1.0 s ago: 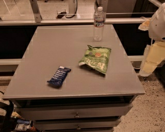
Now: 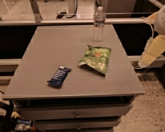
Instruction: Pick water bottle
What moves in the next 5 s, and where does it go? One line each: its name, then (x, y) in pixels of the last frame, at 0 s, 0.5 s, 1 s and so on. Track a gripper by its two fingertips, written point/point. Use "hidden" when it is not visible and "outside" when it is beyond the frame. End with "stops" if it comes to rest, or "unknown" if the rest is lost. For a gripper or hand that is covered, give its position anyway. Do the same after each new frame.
robot gripper: (142, 65)/(144, 20) (130, 54)/(142, 18) (121, 47)/(137, 18) (117, 46)/(136, 20) (116, 45)/(136, 20) (111, 38)/(129, 16) (107, 33)/(124, 13) (102, 30)/(116, 13) (98, 28)/(111, 13) (95, 27)/(107, 13) (91, 24)/(99, 15)

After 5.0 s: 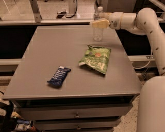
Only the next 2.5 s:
clear plastic water bottle: (99, 24) (98, 25) (97, 25) (97, 23) (98, 20) (99, 17)
robot gripper: (91, 24)/(99, 15) (91, 23)/(96, 17) (91, 22)/(95, 17) (91, 21)/(95, 16) (92, 18)/(96, 12) (92, 16)/(97, 9)

